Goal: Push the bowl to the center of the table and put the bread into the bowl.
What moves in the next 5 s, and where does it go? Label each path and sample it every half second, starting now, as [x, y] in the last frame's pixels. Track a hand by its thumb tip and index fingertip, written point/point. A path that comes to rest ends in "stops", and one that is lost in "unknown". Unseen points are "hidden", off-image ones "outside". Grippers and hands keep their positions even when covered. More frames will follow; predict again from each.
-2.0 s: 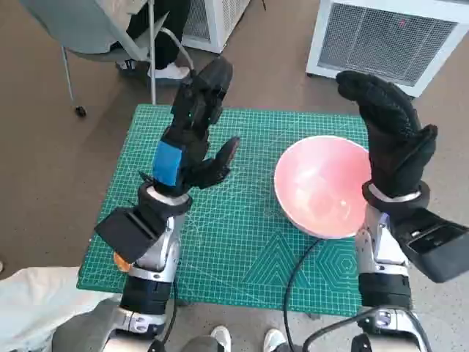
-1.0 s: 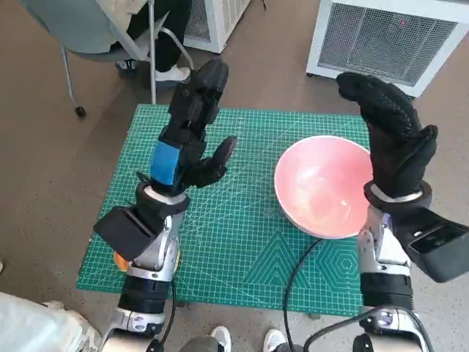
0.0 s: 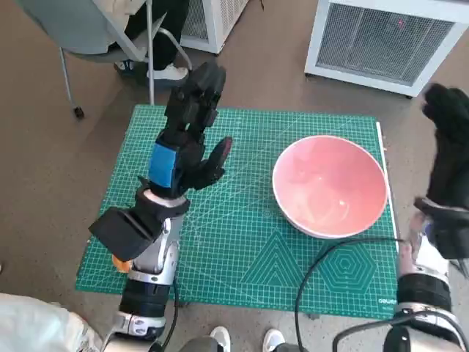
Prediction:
pink bowl: [331, 187] [331, 187] [331, 187] [318, 185] [302, 182] [278, 179] stops
left robot hand: [229, 139]/[221, 69] [220, 136]/[211, 69] [217, 136]/[208, 71] [210, 139]/[200, 74] [201, 144]/[190, 78] [196, 147]/[183, 81] [173, 177]/[159, 111] [150, 227]/[155, 163] [136, 267]/[157, 205] [138, 277]/[164, 221] [142, 279]/[168, 226]
right robot hand: [468, 139]/[432, 89] [468, 153]/[437, 124] [438, 158]/[405, 146] [410, 153]/[378, 146] [385, 146]/[355, 141] [358, 131]/[329, 129] [363, 122]/[334, 120] [401, 112]/[340, 88] [423, 117]/[340, 77] [420, 122]/[334, 81] [419, 122]/[333, 81]

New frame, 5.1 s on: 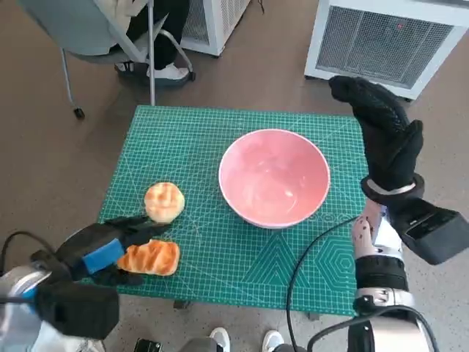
long striped bread: [147, 255] [147, 255] [153, 254] [160, 204] [190, 147] [242, 116] [265, 136] [272, 154] [273, 175] [265, 195] [267, 193]
left robot hand: [142, 279]/[169, 227] [145, 274]/[171, 227] [151, 271]/[177, 237] [157, 224]/[181, 183] [189, 171]/[212, 125] [239, 140]/[266, 97] [254, 154]/[286, 115] [254, 166]/[293, 117] [235, 170]/[276, 111] [194, 167]/[229, 98] [177, 182]/[207, 118]
right robot hand: [418, 122]/[333, 81] [423, 123]/[336, 81] [423, 125]/[335, 82] [422, 127]/[335, 84] [423, 128]/[336, 85] [426, 130]/[338, 85] [429, 133]/[341, 86] [433, 136]/[345, 87] [435, 137]/[348, 88] [436, 137]/[348, 89] [431, 134]/[343, 89]

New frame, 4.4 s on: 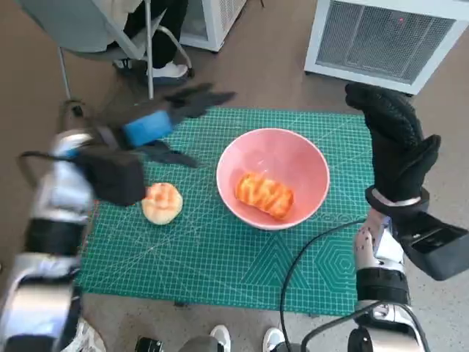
round bread bun: [165, 202] [165, 202] [165, 202] [165, 202] [166, 200] [171, 189] [182, 178] [220, 168] [258, 158] [276, 160] [279, 167]
left robot hand: [198, 164]/[234, 95] [180, 179]/[211, 114] [163, 193]/[189, 133] [158, 204]/[183, 156] [162, 210]/[188, 175] [168, 204]/[193, 170] [180, 198]/[204, 164] [216, 188]/[244, 153] [252, 179]/[284, 143] [271, 176]/[306, 129] [275, 161]/[303, 97]
right robot hand: [437, 137]/[349, 89] [432, 134]/[344, 89] [428, 132]/[340, 89] [427, 130]/[338, 88] [428, 128]/[338, 88] [430, 128]/[339, 87] [432, 128]/[340, 86] [434, 128]/[341, 86] [435, 128]/[342, 85] [437, 131]/[344, 86] [441, 133]/[349, 85]

